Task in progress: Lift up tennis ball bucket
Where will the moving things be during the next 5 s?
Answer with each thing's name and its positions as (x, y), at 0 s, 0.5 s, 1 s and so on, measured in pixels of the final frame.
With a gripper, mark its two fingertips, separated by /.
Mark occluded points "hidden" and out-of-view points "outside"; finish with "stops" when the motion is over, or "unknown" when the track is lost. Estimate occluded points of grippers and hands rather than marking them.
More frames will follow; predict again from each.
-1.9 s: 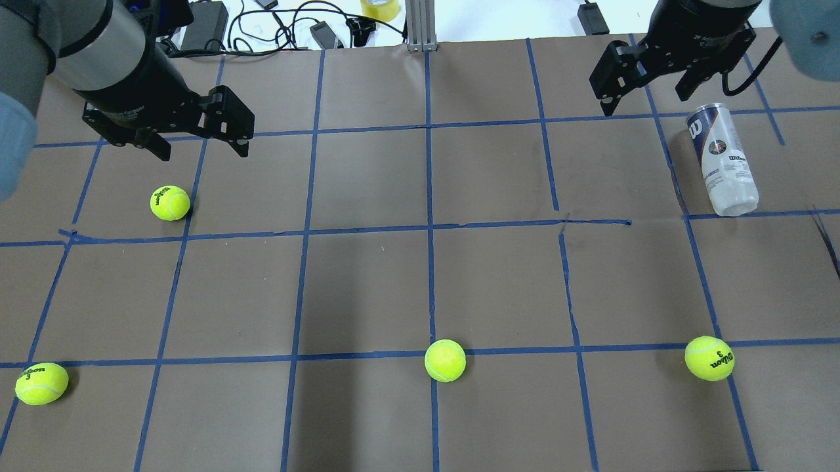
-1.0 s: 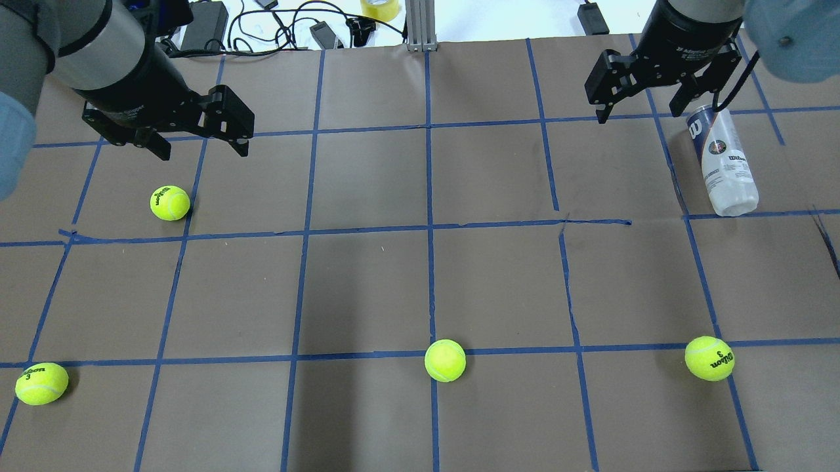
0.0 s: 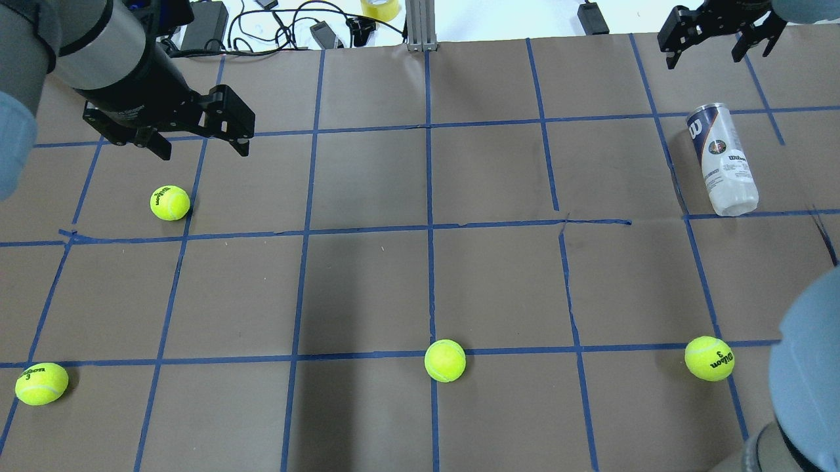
white and blue tennis ball can: (722, 159) (722, 159) (722, 159) (722, 159) (722, 159) (721, 159) (722, 160) (722, 160) (718, 160) (708, 147) (698, 132)
robot's right gripper: (674, 62)/(734, 55) (691, 70)/(744, 65) (690, 92)/(738, 87) (692, 111)/(738, 107) (691, 117)/(732, 113) (688, 124)/(727, 120) (687, 124)/(731, 120) (688, 125)/(733, 120) (686, 127)/(720, 124) (683, 107)/(717, 104) (650, 99)/(683, 89)

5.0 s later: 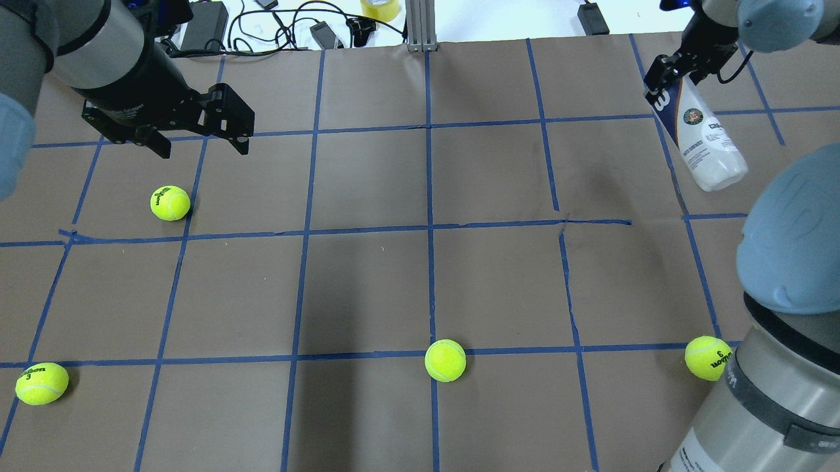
white and blue tennis ball can: (698, 132) (646, 123) (594, 128) (535, 143) (482, 161) (439, 186) (414, 202) (399, 215) stops
robot's left gripper: (172, 152)/(243, 147) (171, 151)/(243, 147) (172, 151)/(243, 146) (175, 151)/(246, 147) (175, 150)/(246, 146) (171, 148)/(242, 143) (170, 149)/(241, 144) (169, 151)/(241, 147) (169, 153)/(241, 148) (194, 156)/(260, 150) (254, 174)/(305, 161)
robot's right gripper: (650, 99)/(683, 89) (591, 97)/(618, 79) (525, 113)/(545, 88) (469, 141)/(480, 110) (427, 172)/(431, 138) (388, 200)/(389, 168) (369, 216)/(371, 184) (351, 229)/(359, 189) (362, 209)/(368, 169) (408, 160)/(419, 120) (464, 132)/(482, 93)

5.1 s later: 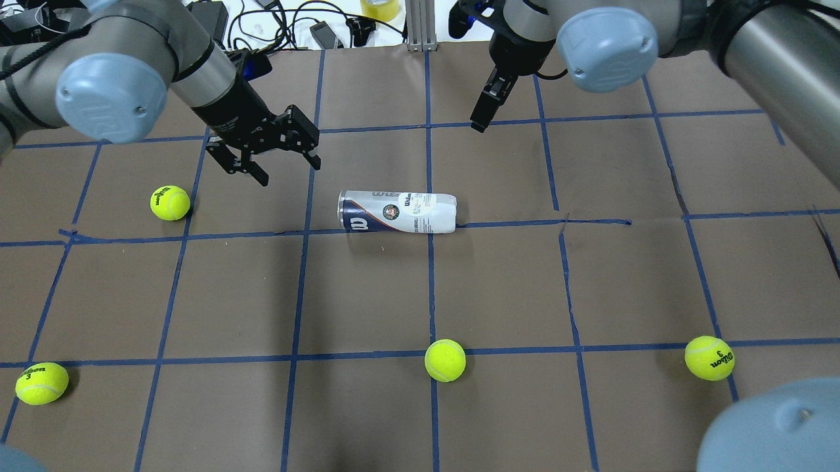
white and blue tennis ball can: (398, 212) (398, 212) (398, 212) (398, 212) (402, 210) (407, 202) (396, 188) (366, 168) (357, 145) (364, 130) (371, 138)
robot's left gripper: (266, 180)/(315, 165) (303, 186)/(344, 166) (325, 193)/(361, 171) (333, 203)/(367, 184) (355, 201)/(371, 190) (368, 183)/(374, 178) (375, 154)/(377, 152) (356, 135)/(359, 134) (356, 101)/(359, 100) (373, 106)/(376, 107) (383, 122)/(386, 122)
robot's right gripper: (477, 128)/(500, 90) (527, 105)/(568, 72) (607, 94)/(668, 70) (638, 86)/(705, 69) (612, 97)/(684, 85) (592, 111)/(668, 100) (592, 118)/(666, 106) (594, 118)/(668, 106) (602, 117)/(677, 104) stops

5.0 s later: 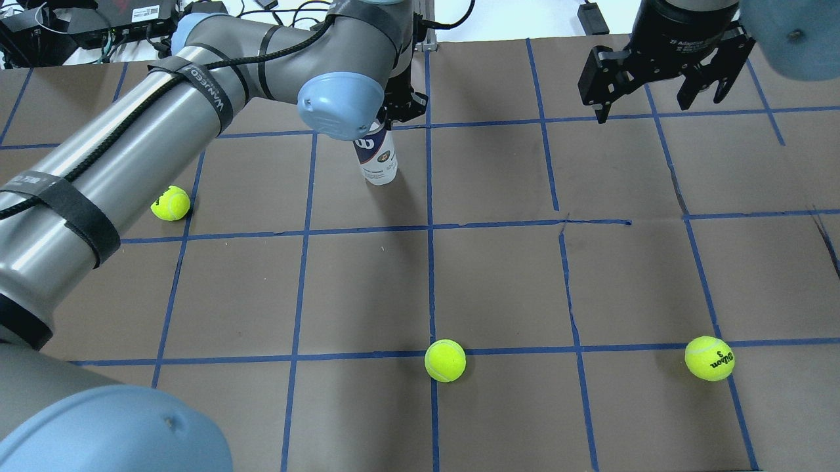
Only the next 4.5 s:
robot's left gripper: (383, 122)/(386, 122) (371, 125)/(398, 130) (351, 100)/(406, 111) (307, 107)/(372, 119) (192, 135)/(266, 137) (153, 137)/(226, 142) (146, 150)/(220, 153) (144, 161)/(220, 158) stops

